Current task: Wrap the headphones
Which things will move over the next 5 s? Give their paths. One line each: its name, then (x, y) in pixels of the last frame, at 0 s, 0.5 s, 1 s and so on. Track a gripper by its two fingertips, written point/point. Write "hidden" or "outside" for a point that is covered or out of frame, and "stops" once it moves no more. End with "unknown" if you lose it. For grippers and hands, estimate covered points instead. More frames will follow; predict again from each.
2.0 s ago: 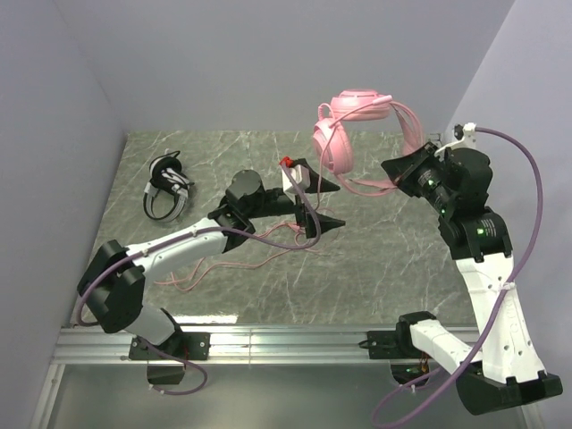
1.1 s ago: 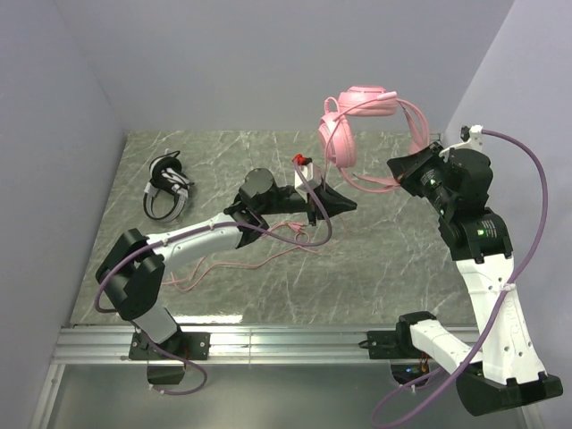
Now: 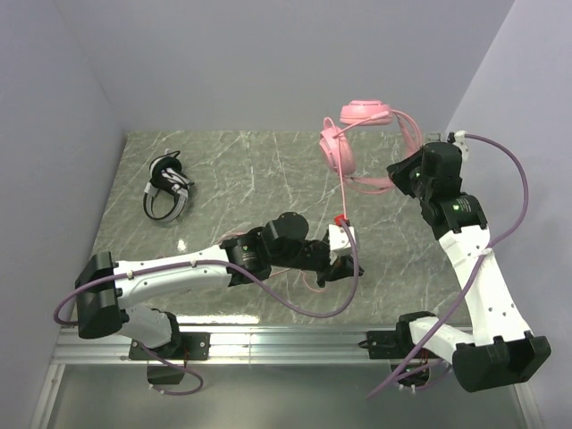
pink headphones: (366, 141) (380, 139) (393, 137) (400, 136) (407, 123) (414, 113) (414, 115) (403, 117) (400, 116) (380, 138) (371, 169)
pink headphone cable: (286, 243) (289, 244) (293, 245) (295, 247) (294, 245) (296, 246) (294, 249) (298, 240) (293, 246) (280, 254) (259, 254)
left gripper: (363, 270)/(363, 273) (368, 274)/(367, 277) (373, 278)/(372, 281) (369, 281)/(368, 284) (369, 300)/(368, 303) (368, 312)/(366, 315) (362, 299)/(360, 302) (365, 269)/(364, 273) (349, 300)/(347, 302) (329, 283)/(327, 286) (313, 249)/(312, 253)
right gripper: (387, 168)/(390, 173) (397, 166)/(400, 171) (407, 163)/(411, 169) (414, 162)/(417, 168) (419, 155)/(422, 161) (420, 154)/(424, 160) (419, 155)/(423, 161) (411, 157)/(415, 163) (408, 153)/(412, 159) (388, 163)/(391, 169) (379, 182)/(382, 186)

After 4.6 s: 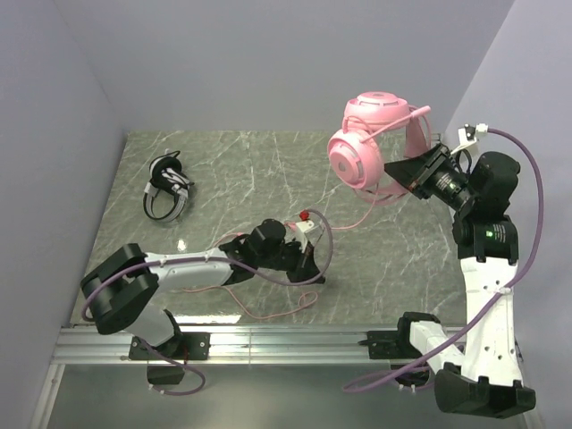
pink headphones: (376, 143) (370, 176) (330, 212) (311, 233) (295, 249) (295, 240) (296, 227) (299, 210) (299, 205) stops
pink headphone cable: (277, 256) (254, 254) (243, 243) (248, 239) (251, 236) (247, 235) (241, 236) (234, 242) (236, 246) (238, 250) (241, 250)
left gripper: (325, 280)/(324, 282) (310, 242)/(309, 245) (315, 171)/(313, 175) (306, 166)/(304, 169) (289, 162)/(287, 164) (281, 170)/(280, 173) (277, 185)/(275, 188) (280, 202)/(278, 204) (294, 218)/(292, 221) (301, 241)/(300, 244) (311, 240)/(310, 244)
right gripper: (384, 165)/(387, 171) (377, 186)/(381, 190) (355, 223)/(359, 227) (344, 237)/(347, 242) (335, 248)/(338, 253) (333, 240)/(336, 245) (331, 227)/(334, 233) (330, 212)/(334, 217) stops

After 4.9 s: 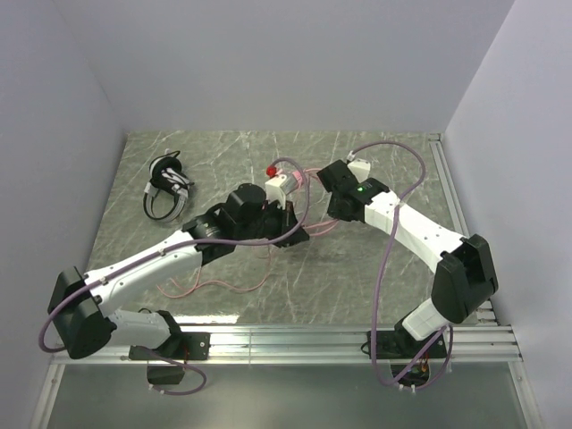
pink headphones: (300, 204) (302, 205) (305, 206) (309, 208) (315, 202) (321, 193) (327, 190) (334, 193) (328, 212) (325, 215) (322, 215)
pink headphone cable: (240, 250) (245, 250) (251, 250) (255, 250) (261, 247) (266, 243) (269, 243) (268, 244) (258, 248) (250, 247) (249, 245)
left gripper: (309, 236)/(307, 240) (318, 253)/(316, 256) (325, 269)/(323, 273) (325, 285)/(324, 289) (325, 305)/(324, 309) (326, 326)/(324, 329) (323, 319)/(321, 321) (316, 295)/(314, 298) (318, 244)/(317, 247) (316, 204)/(315, 207) (314, 204)/(313, 207)
right gripper: (328, 210)/(332, 215) (333, 214)/(337, 219) (338, 218)/(342, 222) (345, 219)/(349, 224) (350, 216)/(354, 221) (355, 212)/(358, 216) (357, 210)/(361, 214) (361, 210)/(365, 215) (357, 219)/(361, 223) (355, 224)/(359, 229) (350, 224)/(354, 228)

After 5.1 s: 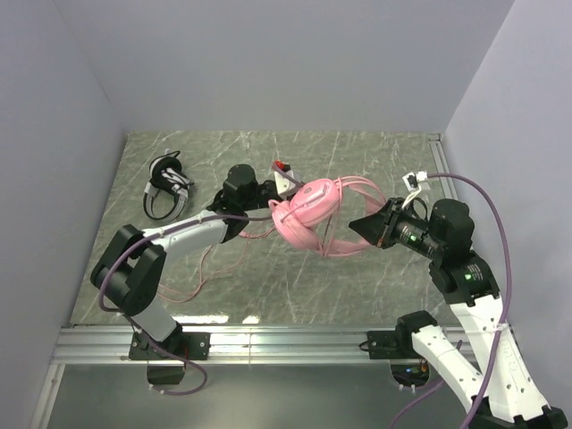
pink headphones: (322, 215) (319, 212) (313, 209) (306, 195) (309, 175) (320, 160) (331, 145) (343, 133) (350, 129) (353, 127) (354, 132)
pink headphone cable: (248, 245) (251, 244) (254, 243) (259, 240) (267, 234) (272, 232) (277, 230) (283, 228) stops
left gripper: (313, 204)/(312, 207) (309, 204)/(308, 208) (303, 212)/(302, 216) (316, 232)/(315, 236) (316, 259)/(316, 263) (319, 277)/(318, 280) (322, 294)/(321, 298) (325, 312)/(324, 315) (327, 323)/(325, 326) (326, 323)/(324, 326) (324, 306)/(322, 310)
right gripper: (349, 223)/(352, 228) (343, 222)/(347, 226) (337, 215)/(340, 220) (331, 192)/(334, 197) (331, 176)/(335, 180) (340, 163)/(343, 168) (349, 151)/(352, 156) (359, 141)/(362, 146) (365, 137)/(368, 143) (368, 135)/(372, 140) (371, 140)/(375, 145)

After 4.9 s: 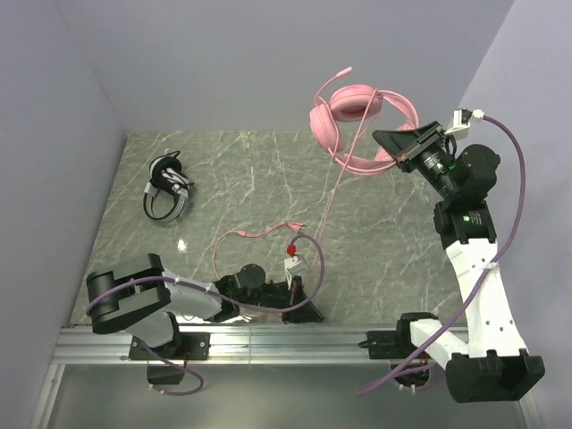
pink headphones: (357, 124) (341, 167) (336, 222) (321, 235) (301, 228) (289, 231) (288, 236) (294, 230) (307, 222) (336, 218) (340, 220)
pink headphone cable: (288, 227) (283, 230) (281, 234) (284, 232) (280, 229) (275, 229) (275, 229) (273, 230) (272, 234) (280, 231) (281, 231)
left gripper: (324, 318)/(323, 322) (322, 253)/(321, 257) (324, 191)/(323, 195) (326, 175)/(324, 178) (315, 175)/(313, 179) (302, 175)/(300, 178) (297, 179)/(294, 181) (293, 185)/(290, 188) (298, 197)/(295, 199) (311, 199)/(309, 202) (296, 192)/(294, 195)
right gripper: (373, 132)/(376, 138) (365, 172)/(369, 177) (358, 231)/(362, 235) (344, 243)/(348, 247) (327, 236)/(330, 240) (320, 238)/(323, 243) (321, 242)/(325, 247) (328, 237)/(332, 242) (338, 231)/(342, 235) (351, 222)/(355, 227) (353, 223)/(357, 228)

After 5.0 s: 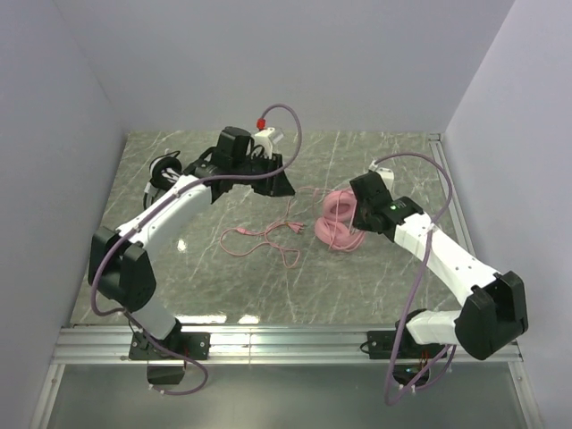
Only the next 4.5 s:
pink headphones: (340, 220) (341, 225) (341, 225) (342, 227) (334, 233) (322, 243) (324, 241) (329, 241) (327, 234) (323, 222)
pink headphone cable: (281, 231) (281, 231) (281, 231) (281, 232) (283, 232) (288, 225) (288, 219) (288, 218) (284, 223) (279, 231)
left gripper: (295, 191)/(293, 195) (303, 180)/(290, 182) (311, 188)/(297, 191) (311, 197)/(304, 198) (313, 194)/(310, 196) (321, 167)/(318, 170) (308, 155)/(305, 158) (296, 162)/(294, 163) (291, 181)/(288, 183) (297, 214)/(295, 217)
right gripper: (353, 223)/(357, 228) (357, 231)/(361, 235) (358, 231)/(362, 236) (360, 233)/(363, 237) (354, 235)/(358, 240) (343, 245)/(347, 249) (346, 243)/(350, 248) (351, 245)/(355, 249) (353, 239)/(356, 244) (348, 228)/(352, 232)

